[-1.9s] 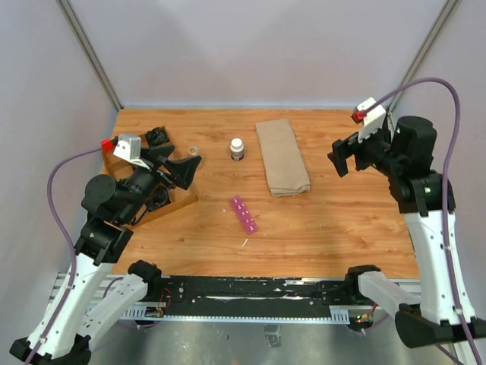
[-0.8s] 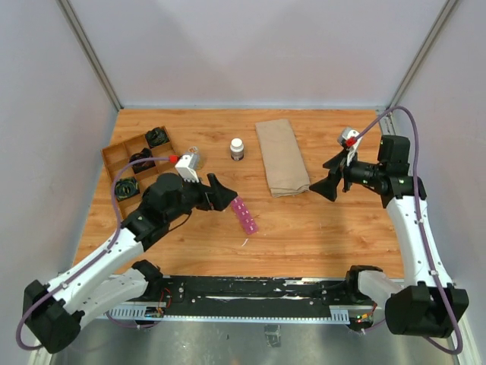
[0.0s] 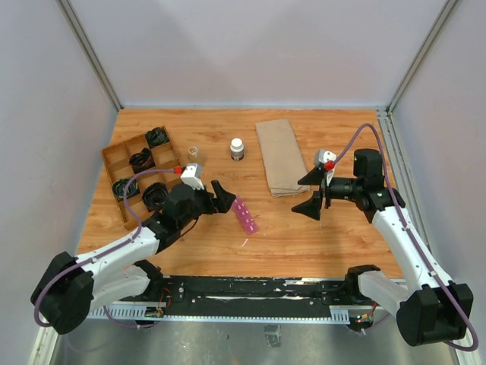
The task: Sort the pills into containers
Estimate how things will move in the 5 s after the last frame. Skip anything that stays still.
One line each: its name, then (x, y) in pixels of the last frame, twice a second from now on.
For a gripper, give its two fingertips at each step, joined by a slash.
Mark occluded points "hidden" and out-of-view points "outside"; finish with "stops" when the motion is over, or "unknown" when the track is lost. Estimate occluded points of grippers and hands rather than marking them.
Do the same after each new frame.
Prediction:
pink pill organizer: (244, 215) (244, 215) (244, 215) (250, 220) (256, 222) (256, 222) (260, 221) (268, 222) stops
robot's left gripper: (213, 194)/(234, 195) (226, 181)/(238, 182) (225, 188)/(227, 189) (231, 199)/(233, 200) (247, 224)/(249, 225) (234, 216)/(238, 216) (251, 210)/(253, 209) (266, 205)/(269, 205) (234, 206)/(249, 217) (244, 215)/(262, 234) (255, 215)/(273, 234)
robot's right gripper: (292, 208)/(298, 183) (293, 211)/(298, 184) (292, 212)/(297, 186) (292, 212)/(297, 186) (287, 219)/(290, 192) (280, 224)/(282, 213) (275, 222)/(276, 221) (287, 196)/(293, 189) (291, 232)/(283, 201) (295, 236)/(283, 206) (295, 233)/(285, 203)

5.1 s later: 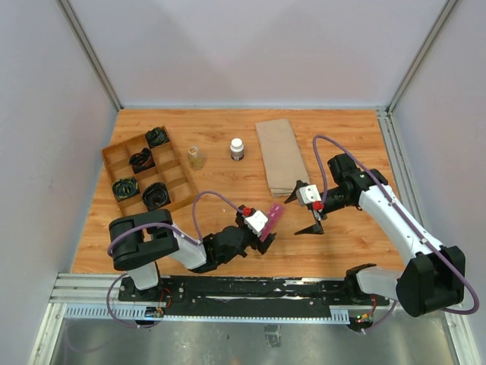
pink pill organizer: (270, 222) (270, 222) (270, 223) (269, 226) (269, 230) (269, 232) (268, 231) (267, 232) (267, 231) (267, 232) (267, 235)
robot's left gripper: (258, 213)/(276, 232) (258, 217)/(274, 232) (261, 221)/(270, 230) (257, 225)/(264, 235) (259, 229)/(264, 240) (259, 232)/(264, 243) (259, 231)/(264, 243) (259, 231)/(264, 243) (258, 230)/(263, 242) (257, 231)/(262, 243) (257, 234)/(262, 245)
robot's right gripper: (295, 233)/(285, 204) (295, 233)/(285, 203) (295, 233)/(285, 203) (294, 234)/(285, 204) (291, 237)/(281, 208) (288, 239)/(278, 215) (286, 235)/(279, 219) (284, 232)/(280, 220) (282, 229)/(278, 218) (281, 224)/(278, 206) (279, 215)/(280, 199)

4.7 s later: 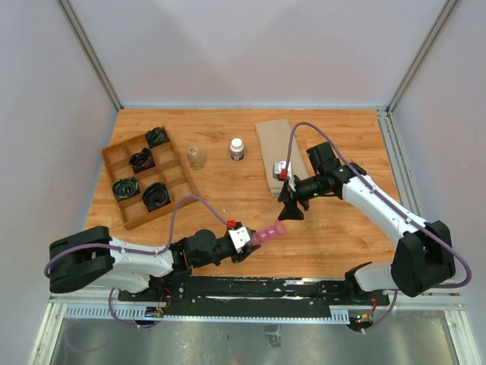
robot's left gripper: (256, 234)/(261, 245) (257, 234)/(262, 246) (257, 234)/(262, 246) (259, 235)/(264, 247) (262, 228)/(266, 239) (259, 227)/(263, 238) (255, 222)/(262, 237) (251, 216)/(262, 235) (246, 213)/(260, 228) (234, 213)/(242, 215) (226, 210)/(233, 212)
robot's right gripper: (279, 218)/(279, 201) (278, 216)/(279, 201) (277, 221)/(278, 206) (281, 211)/(283, 193) (282, 211)/(284, 193) (282, 211)/(284, 193) (283, 211)/(285, 193) (284, 210)/(286, 192) (288, 210)/(291, 197) (292, 216)/(293, 215) (284, 225)/(284, 224)

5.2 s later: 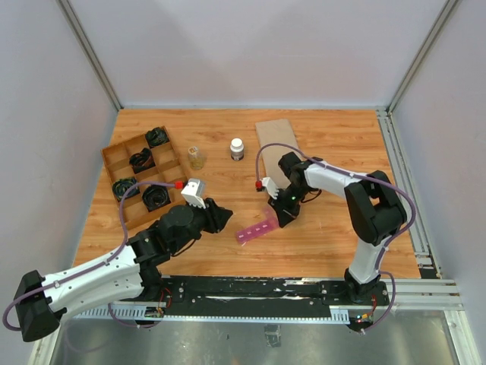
robot's left gripper: (224, 208)/(231, 210) (223, 208)/(232, 210) (232, 223)/(234, 224) (238, 249)/(238, 249) (235, 244)/(236, 244) (233, 235)/(234, 235) (232, 219)/(241, 224) (222, 155)/(245, 162) (231, 129)/(252, 134) (232, 136)/(249, 141) (230, 139)/(245, 144)
robot's right gripper: (281, 226)/(281, 226) (273, 233)/(273, 232) (273, 233)/(273, 231) (276, 228)/(276, 227) (276, 226)/(277, 225) (277, 224)/(277, 222) (283, 206)/(284, 201) (284, 209)/(283, 177) (286, 204)/(291, 177) stops

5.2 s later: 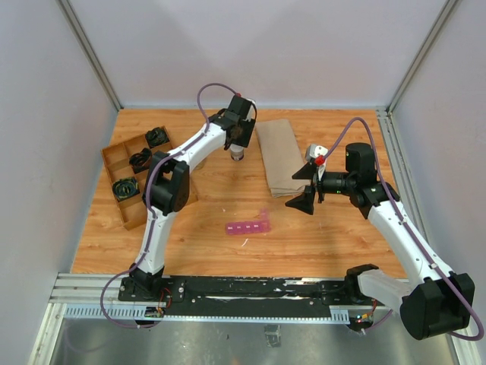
white-capped pill bottle: (237, 149) (236, 152) (234, 154) (246, 175) (262, 201) (272, 208) (277, 209) stops
robot's left gripper: (230, 138)/(243, 142) (229, 141)/(241, 144) (229, 141)/(239, 143) (236, 160)/(246, 162) (252, 196)/(259, 200) (261, 198)/(268, 201) (264, 200)/(270, 203) (265, 201)/(271, 204) (264, 200)/(270, 203) (267, 200)/(273, 203) (253, 197)/(266, 211)
robot's right gripper: (286, 202)/(292, 177) (286, 202)/(292, 177) (286, 202)/(292, 177) (287, 213)/(290, 185) (287, 220)/(285, 188) (276, 224)/(275, 193) (271, 222)/(270, 195) (270, 219)/(270, 196) (270, 218)/(270, 197) (270, 218)/(270, 201) (272, 222)/(271, 205)

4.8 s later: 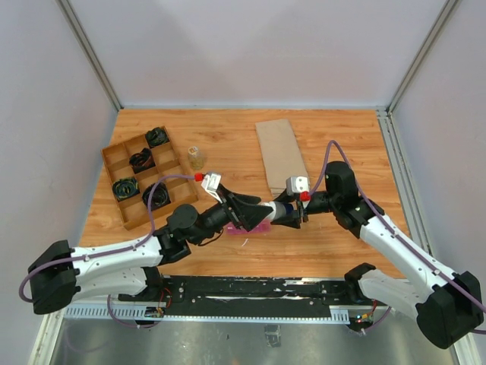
robot's left gripper: (260, 198)/(272, 206) (250, 205)/(260, 236) (263, 209)/(268, 234) (266, 210)/(269, 231) (269, 214)/(271, 225) (268, 210)/(272, 221) (270, 205)/(275, 206) (270, 204)/(282, 206) (259, 208)/(271, 222) (255, 202)/(263, 232) (267, 197)/(272, 223)
robot's right gripper: (271, 221)/(270, 204) (273, 226)/(270, 209) (275, 230)/(271, 213) (275, 230)/(271, 213) (275, 230)/(271, 213) (275, 225)/(273, 208) (277, 217)/(277, 202) (278, 216)/(278, 201) (278, 216)/(278, 201) (278, 218)/(277, 203) (278, 220)/(277, 204)

